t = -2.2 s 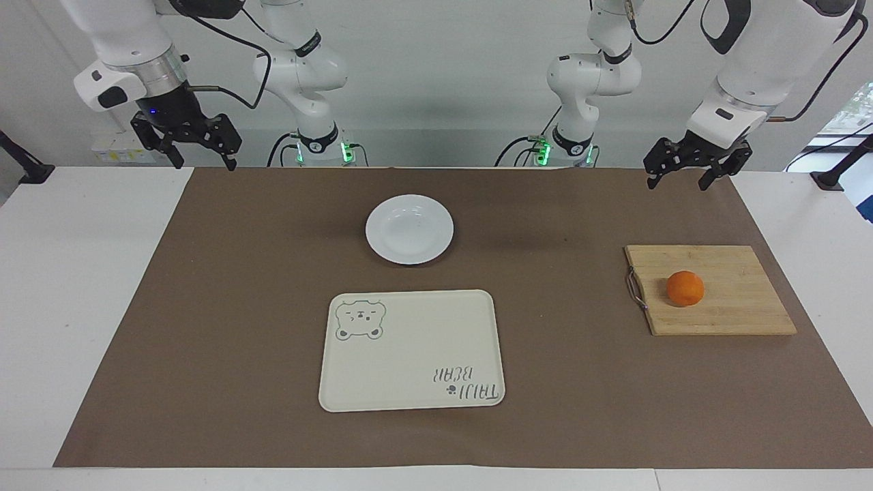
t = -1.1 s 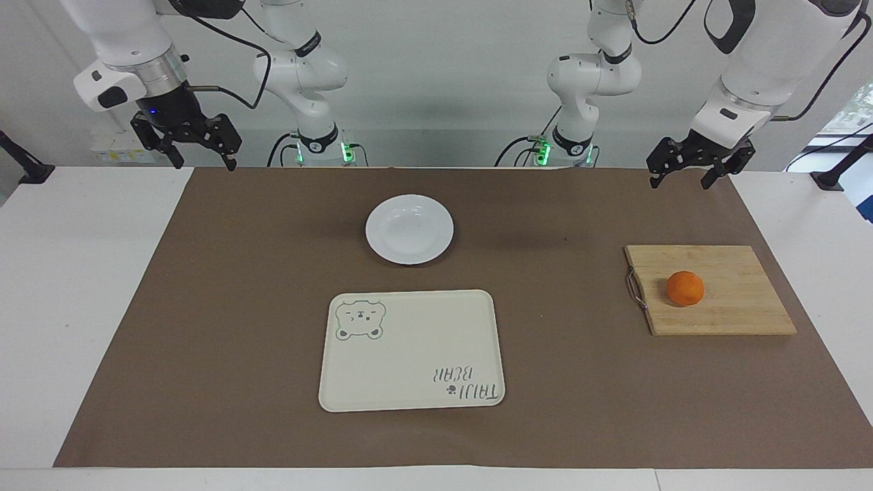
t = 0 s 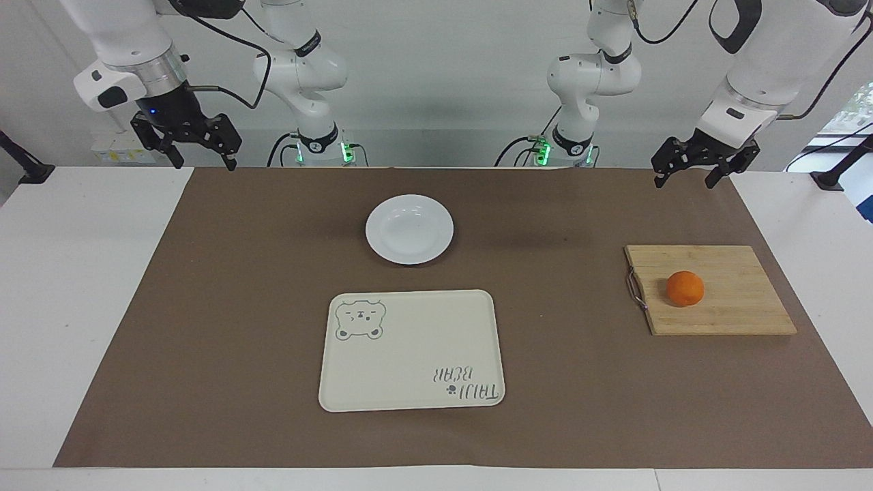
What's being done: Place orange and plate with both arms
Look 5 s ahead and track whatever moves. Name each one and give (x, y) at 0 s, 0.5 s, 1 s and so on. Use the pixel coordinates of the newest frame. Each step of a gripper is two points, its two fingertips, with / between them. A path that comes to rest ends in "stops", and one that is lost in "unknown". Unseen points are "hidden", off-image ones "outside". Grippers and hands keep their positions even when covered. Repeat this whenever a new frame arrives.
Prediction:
robot's left gripper: (662, 183)/(709, 183) (662, 183)/(709, 183) (662, 183)/(709, 183) (662, 183)/(709, 184) (675, 186)/(723, 189) (696, 200)/(744, 204) (714, 206)/(762, 211) (715, 231)/(761, 237) (689, 258)/(730, 264) (673, 277)/(712, 283) (664, 286)/(701, 291)

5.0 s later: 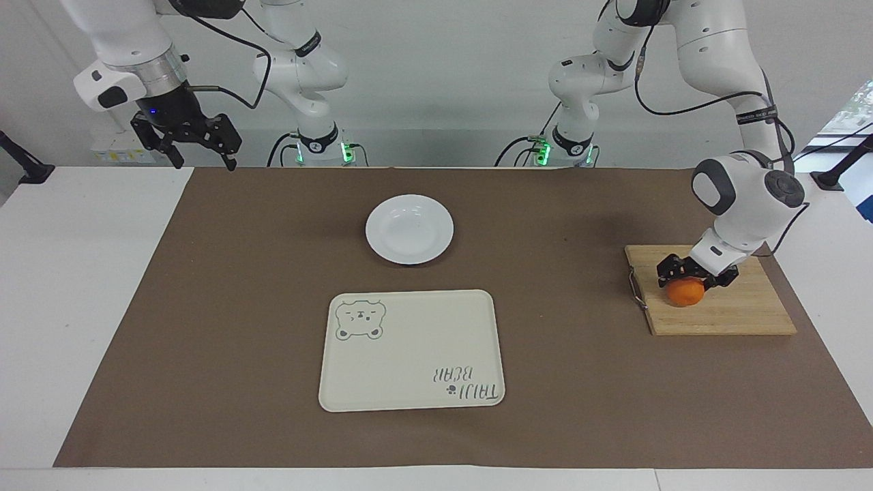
orange: (685, 288) (687, 287) (698, 278) (709, 252) (688, 240) (627, 236) (568, 223) (509, 205) (463, 202) (426, 208) (405, 224)
robot's left gripper: (664, 286)/(700, 291) (671, 288)/(700, 291) (682, 274)/(712, 276) (689, 252)/(721, 253) (664, 242)/(696, 242) (604, 241)/(636, 238) (537, 224)/(568, 221) (475, 208)/(505, 206) (419, 207)/(447, 207) (396, 213)/(422, 213) (387, 227)/(418, 226)

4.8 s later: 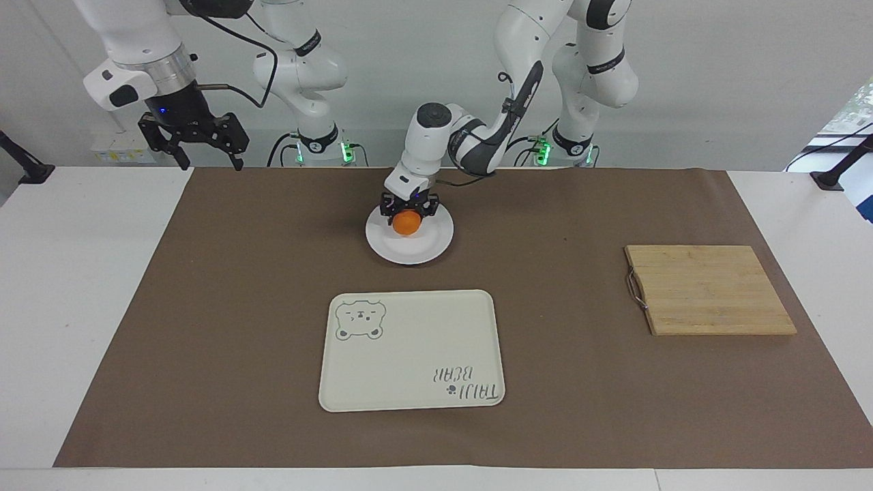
orange: (406, 221) (405, 225) (404, 224) (404, 224) (404, 224) (404, 224) (404, 224) (404, 224) (414, 220) (431, 216) (425, 224)
robot's left gripper: (388, 225)/(414, 225) (391, 230)/(424, 229) (435, 235)/(470, 231) (502, 254)/(538, 250) (588, 252)/(628, 253) (641, 219)/(688, 223) (655, 201)/(704, 204) stops
robot's right gripper: (187, 166)/(237, 167) (202, 167)/(250, 165) (248, 182)/(289, 170) (297, 212)/(327, 191) (328, 225)/(351, 203) (358, 235)/(377, 216) (365, 233)/(384, 216) (370, 229)/(384, 217) (380, 224)/(381, 223) (386, 224)/(387, 223) (383, 238)/(383, 237)

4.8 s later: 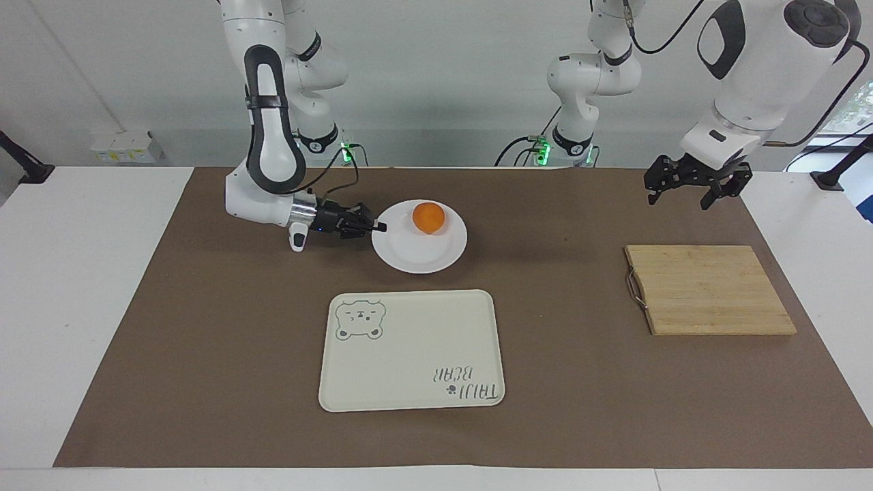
orange: (428, 217) (417, 239) (423, 277) (441, 324) stops
white plate: (419, 236) (412, 262) (413, 301) (418, 333) stops
robot's right gripper: (385, 230)/(385, 229) (376, 252)/(377, 251) (376, 284)/(377, 283) (380, 314)/(381, 314) (381, 319)/(382, 318) (382, 321)/(383, 321) (381, 320)/(383, 319) (358, 319)/(378, 313) (323, 311)/(353, 305) (253, 292)/(295, 292) (202, 259)/(246, 263)

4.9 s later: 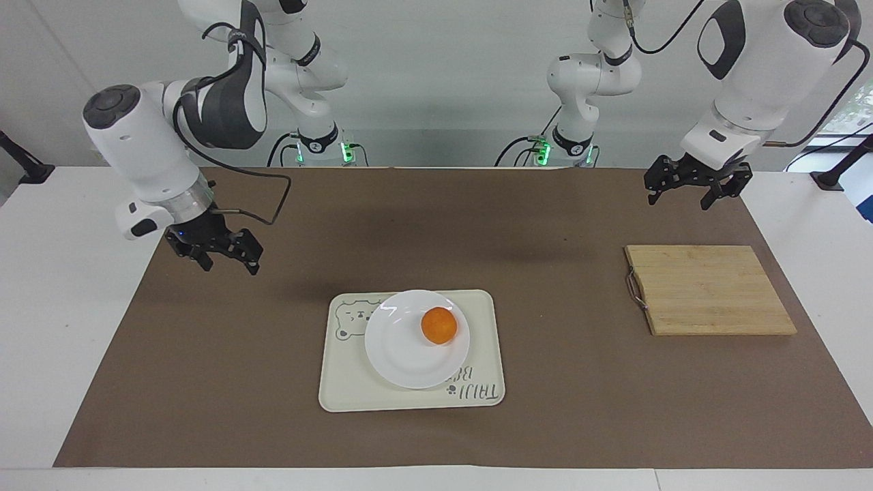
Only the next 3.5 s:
robot's right gripper: (211, 267)/(254, 271) (185, 211)/(232, 215) (187, 165)/(236, 168) (196, 159)/(245, 161) (191, 163)/(241, 165) (189, 163)/(240, 165) stops

